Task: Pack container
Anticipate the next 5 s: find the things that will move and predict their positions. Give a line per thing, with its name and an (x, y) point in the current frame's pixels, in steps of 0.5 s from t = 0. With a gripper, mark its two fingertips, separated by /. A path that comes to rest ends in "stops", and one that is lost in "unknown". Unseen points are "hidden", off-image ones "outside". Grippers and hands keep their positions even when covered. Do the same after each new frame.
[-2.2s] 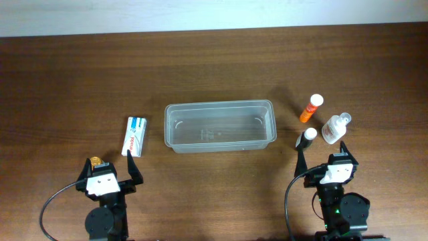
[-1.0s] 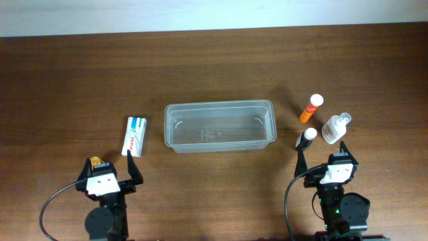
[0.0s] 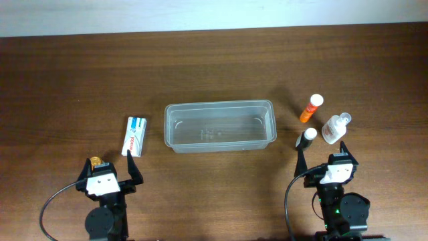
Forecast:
left gripper: (88, 159)/(128, 150) (88, 157)/(127, 148) (83, 150)/(123, 140) (84, 132)/(123, 123) (86, 111)/(125, 104) (89, 107)/(126, 100) stops
right gripper: (300, 147)/(342, 141) (301, 143)/(341, 142) (307, 132)/(347, 133) (304, 126)/(344, 127) (298, 120)/(338, 123) (293, 120)/(332, 124) (293, 124)/(329, 129) (294, 125)/(328, 130) (294, 125)/(328, 131) (296, 131)/(328, 137) (295, 134)/(325, 140)

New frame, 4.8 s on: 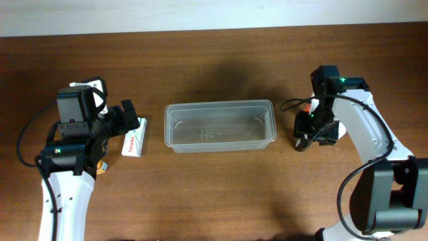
dark bottle with white cap: (306, 139) (306, 139) (306, 139) (307, 140) (301, 134) hidden (263, 116) (259, 121) (258, 125) stops
right gripper: (296, 133)/(328, 139) (293, 137)/(321, 143) (298, 135)/(316, 139) (299, 135)/(316, 139) (293, 129)/(310, 133) (276, 115)/(292, 116) (261, 111)/(277, 111) (256, 115)/(272, 114) (254, 116)/(272, 114) (253, 116)/(274, 114) (253, 104)/(282, 100)

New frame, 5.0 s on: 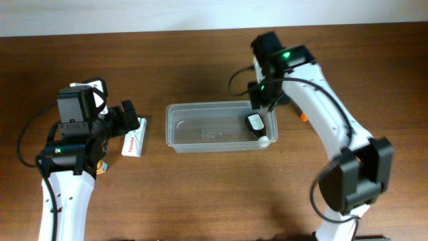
orange tube with white cap: (311, 108) (311, 108) (311, 108) (311, 108) (311, 108) (311, 103) (292, 101) (258, 110) (243, 112) (236, 112) (235, 112)
right gripper: (253, 104)/(282, 100) (312, 74)/(349, 78) (306, 85)/(341, 88) (307, 91)/(333, 94) (309, 96)/(326, 99) (310, 94)/(325, 97) (291, 94)/(307, 97) (255, 104)/(271, 104) (238, 107)/(253, 105) (230, 109)/(247, 105) (231, 105)/(259, 98)

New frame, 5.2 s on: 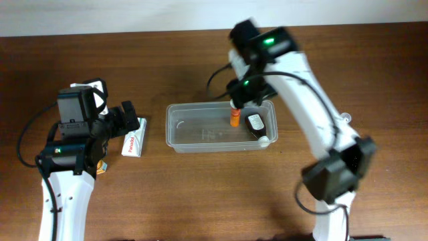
white bottle with clear cap: (336, 129) (336, 129) (336, 129) (336, 129) (336, 129) (329, 129) (298, 124) (272, 124) (252, 127) (249, 131) (247, 133)
right gripper: (233, 101)/(265, 94) (284, 105)/(319, 107) (329, 110)/(364, 119) (332, 116)/(356, 125) (337, 118)/(350, 124) (332, 119)/(345, 125) (305, 117)/(316, 127) (276, 117)/(288, 125) (250, 120)/(264, 123) (245, 125)/(259, 125) (253, 117)/(277, 114)

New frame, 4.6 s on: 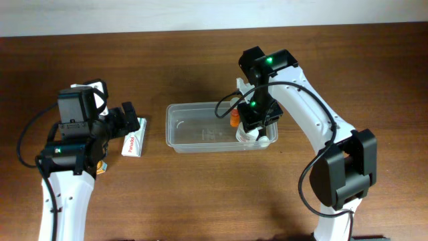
white Panadol box: (134, 137) (134, 137) (134, 137) (134, 137) (134, 137) (134, 137) (134, 137) (130, 126) (122, 101) (168, 112) (199, 124)
left gripper: (90, 108)/(128, 102) (90, 108)/(128, 102) (94, 108)/(133, 102) (110, 116)/(147, 114) (116, 128)/(150, 127) (116, 134)/(148, 133) (120, 135)/(146, 134) (119, 124)/(139, 123) (111, 102)/(132, 101) (159, 108)/(176, 117) (193, 117)/(204, 132)
right gripper: (244, 126)/(259, 125) (255, 115)/(282, 111) (281, 105)/(317, 102) (310, 102)/(348, 103) stops

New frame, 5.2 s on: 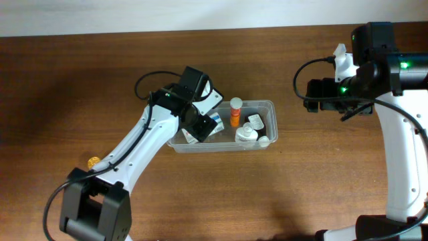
small jar with gold lid: (98, 165) (98, 165) (98, 165) (98, 165) (101, 164) (106, 161) (108, 159) hidden hidden (183, 127) (181, 124)
left gripper: (197, 121)/(207, 137) (104, 103)/(143, 103) (75, 143)/(103, 127) (89, 161)/(118, 145) (94, 164)/(121, 148) (99, 165)/(117, 154) (110, 152)/(127, 144) (150, 107)/(169, 108) (179, 120)/(196, 123) (173, 120)/(194, 123) (142, 86)/(176, 90)

